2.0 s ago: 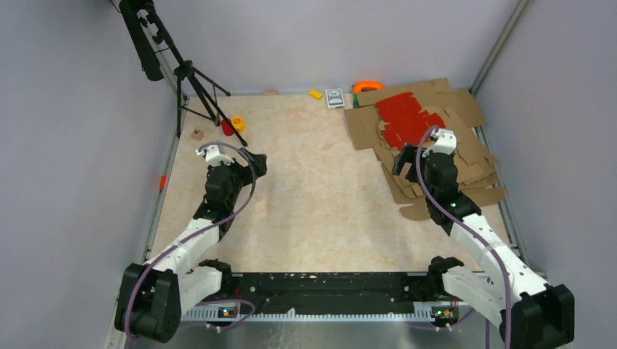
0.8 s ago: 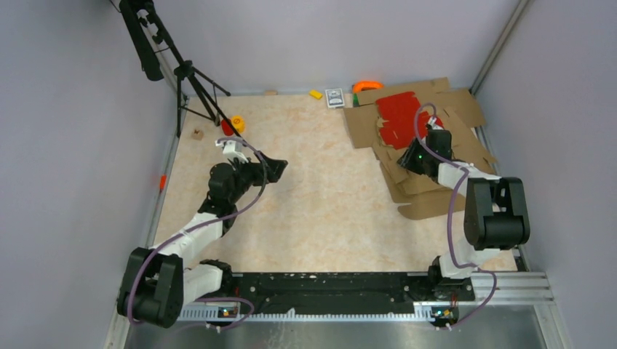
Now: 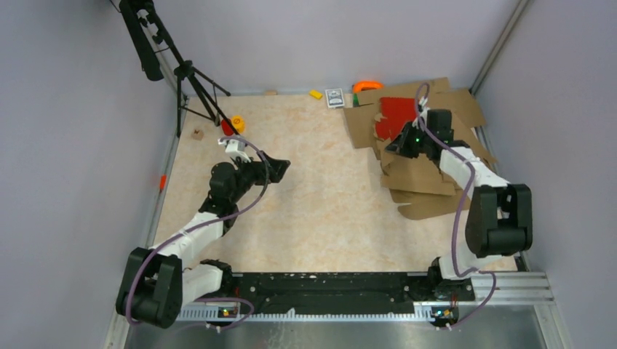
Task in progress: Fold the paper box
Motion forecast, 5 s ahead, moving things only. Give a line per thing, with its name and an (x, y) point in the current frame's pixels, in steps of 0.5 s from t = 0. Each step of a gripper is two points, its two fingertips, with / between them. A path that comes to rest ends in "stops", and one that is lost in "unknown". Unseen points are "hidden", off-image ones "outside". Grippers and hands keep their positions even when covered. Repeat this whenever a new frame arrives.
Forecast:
brown cardboard box blank: (417, 152) (376, 114) (335, 140) (401, 75) (353, 192) (348, 196) (344, 196) (342, 197) (337, 196) (335, 194) (334, 190)
robot's left gripper: (270, 163)/(288, 161) (270, 163)/(289, 161) (270, 162)/(289, 161) (273, 164)/(291, 162) (266, 165)/(287, 160) (280, 174)/(300, 168) (284, 168)/(304, 164) (297, 174)/(313, 170) (306, 177)/(314, 174) (308, 177)/(309, 177) (312, 170)/(312, 170)
robot's right gripper: (386, 148)/(386, 148) (382, 103)/(382, 103) (356, 119)/(356, 119) (376, 80)/(376, 80) (310, 165)/(327, 157) (366, 163)/(388, 162) (378, 193)/(398, 200) (373, 211)/(389, 222) (365, 207)/(379, 216) (366, 204)/(379, 211) (367, 204)/(372, 206)

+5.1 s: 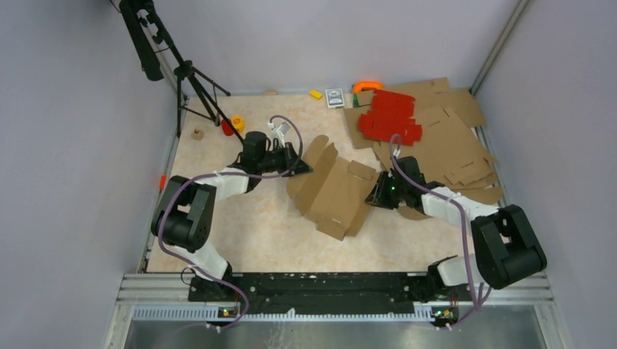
robot's right gripper: (366, 201)/(371, 202) (362, 194)/(371, 196) (366, 191)/(366, 191) (377, 182)/(377, 182) (376, 177)/(383, 177) (373, 168)/(398, 173) (355, 165)/(380, 157) (364, 156)/(387, 147) (367, 153)/(391, 148) (368, 158)/(390, 163) (361, 169)/(377, 173)

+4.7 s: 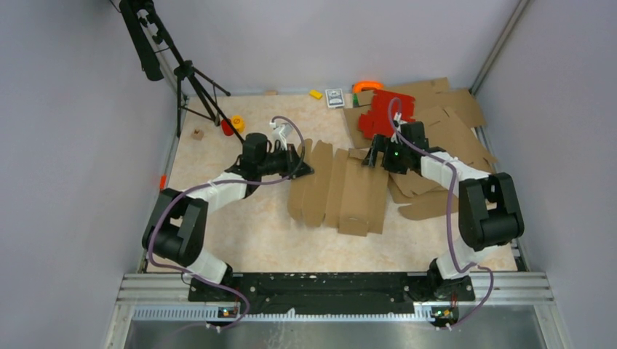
brown cardboard box blank: (338, 187) (335, 184) (337, 182) (339, 180) (341, 180) (343, 179) (350, 171) (350, 156) (334, 163) (323, 166) (321, 163)
robot's left gripper: (313, 170)/(313, 170) (311, 168)/(311, 168) (308, 167)/(308, 167) (315, 173)/(315, 173) (313, 170)/(313, 170) (313, 171)/(313, 171) (322, 171)/(324, 173) (309, 165)/(316, 167) (286, 159)/(303, 164) (274, 129)/(297, 136) (302, 126)/(318, 144)
robot's right gripper: (363, 164)/(384, 168) (360, 165)/(376, 169) (346, 169)/(363, 165) (352, 167)/(374, 163) (364, 185)/(384, 185) (373, 185)/(381, 185) (385, 171)/(385, 171) (382, 164)/(382, 164) (369, 172)/(369, 172) (363, 175)/(363, 175) (362, 167)/(362, 167)

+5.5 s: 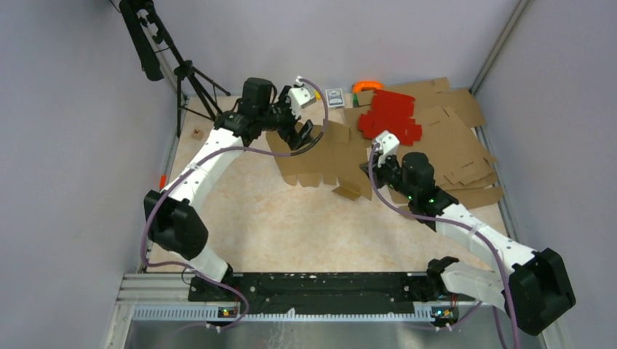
brown cardboard box blank: (321, 158) (322, 158) (323, 160) (323, 163) (321, 167) (321, 171) (322, 171) (325, 169) (328, 168) stops
robot's left gripper: (300, 116)/(313, 139) (300, 129)/(310, 146) (305, 142)/(305, 143) (302, 152)/(302, 152) (303, 166)/(303, 166) (302, 169)/(303, 169) (306, 173)/(306, 173) (308, 171)/(308, 171) (310, 172)/(310, 172) stops
robot's right gripper: (361, 165)/(361, 165) (359, 165)/(359, 165) (358, 166)/(365, 163) (363, 181)/(385, 176) (338, 182)/(358, 179) (339, 177)/(358, 182) (342, 170)/(356, 180) (348, 178)/(358, 185) (366, 181)/(366, 181) (356, 163)/(356, 163) (356, 166)/(356, 166)

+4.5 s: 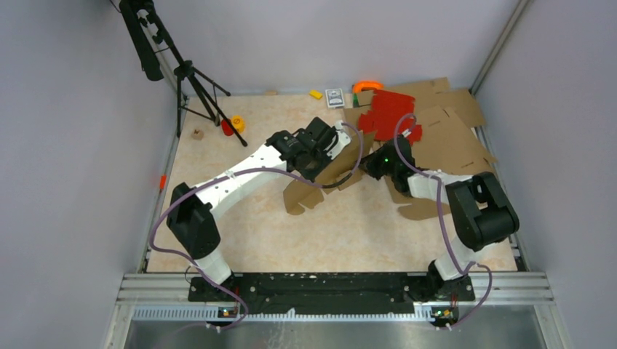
robot's right gripper: (356, 162)/(356, 162) (356, 167)/(356, 167) (361, 178)/(361, 178) (363, 200)/(363, 200) (357, 179)/(369, 182) (351, 179)/(361, 180) (349, 194)/(355, 194) (350, 203)/(353, 202) (351, 202)/(354, 202) (352, 200)/(356, 200) (368, 185)/(381, 186)

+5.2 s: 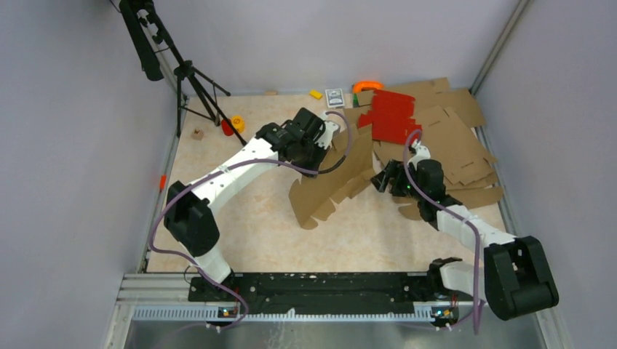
brown cardboard box blank: (333, 176) (330, 175) (329, 173) (330, 172) (329, 172) (330, 173) (327, 174) (324, 175) (322, 176) (321, 179) (319, 182)
robot's right gripper: (373, 178)/(390, 180) (366, 160)/(384, 158) (353, 159)/(360, 155) (356, 169)/(358, 168) (352, 175)/(359, 172) (350, 184)/(362, 181) (345, 191)/(361, 184) (343, 195)/(362, 186) (343, 197)/(362, 188) (342, 195)/(360, 187) (340, 207)/(358, 198)

